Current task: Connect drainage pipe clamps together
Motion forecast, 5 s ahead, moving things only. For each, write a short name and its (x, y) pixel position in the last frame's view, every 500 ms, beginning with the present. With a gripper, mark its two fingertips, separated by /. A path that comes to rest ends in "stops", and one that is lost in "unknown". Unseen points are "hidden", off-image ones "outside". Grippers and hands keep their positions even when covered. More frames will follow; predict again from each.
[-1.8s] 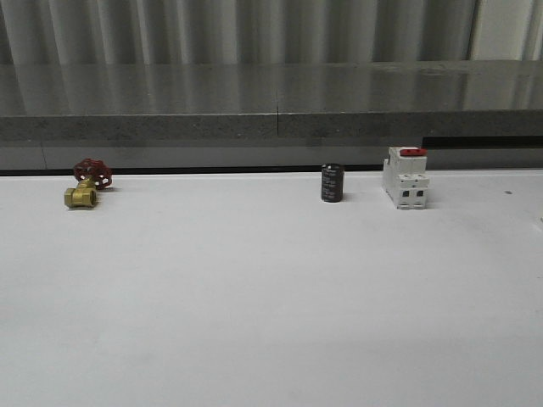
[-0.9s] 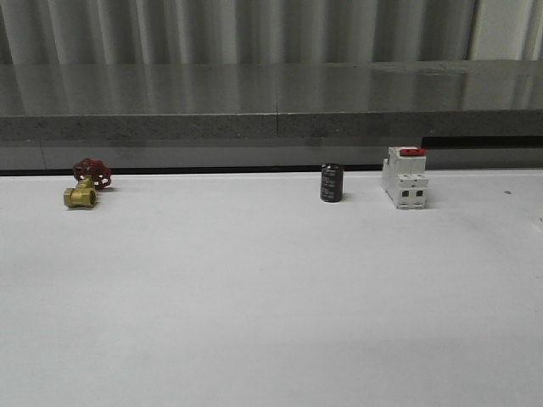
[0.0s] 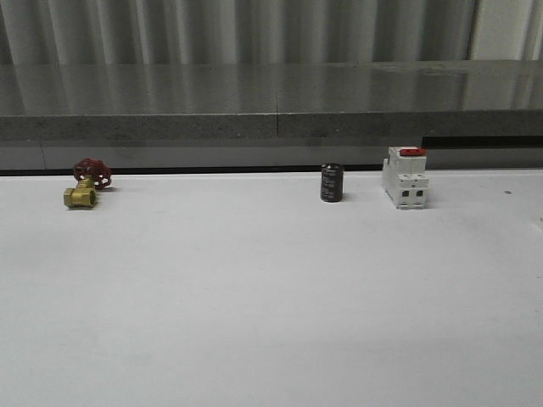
robot's left gripper: outside outside outside outside outside outside outside outside outside outside (106, 229)/(122, 227)

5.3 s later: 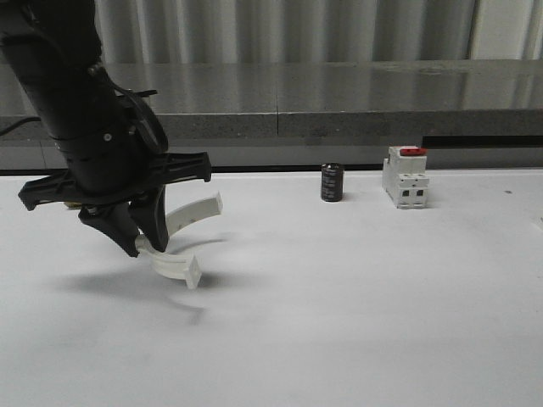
white half-ring pipe clamp: (178, 240) (174, 257) (171, 263) (171, 271) stops
robot's left gripper: (144, 252)/(160, 250) (141, 270)/(157, 268) (136, 273)/(155, 271) (106, 274)/(163, 271) outside/(59, 101) outside outside outside stops

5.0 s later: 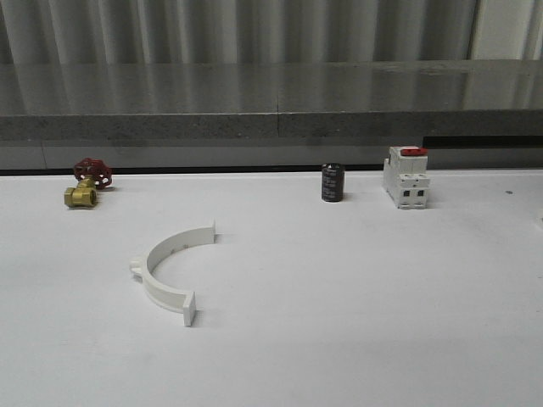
white half-ring pipe clamp: hidden hidden hidden hidden (533, 199) (408, 207) (280, 221) (265, 253) (251, 260) (241, 267) (234, 268)
robot's right gripper: outside outside outside outside outside (357, 175)/(379, 180) (292, 223)/(313, 224) (282, 255)/(303, 256) (270, 259)/(291, 262) (263, 274)/(284, 277) (256, 273)/(276, 277)

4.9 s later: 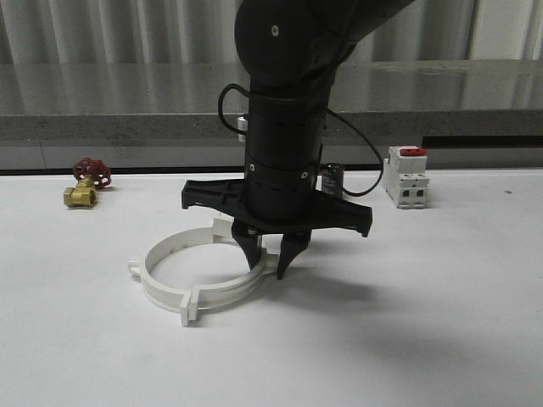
robot's right gripper: (256, 273)/(276, 277) (246, 270)/(281, 277) (234, 217)/(277, 220) (398, 87)/(446, 85) outside outside outside outside outside outside outside

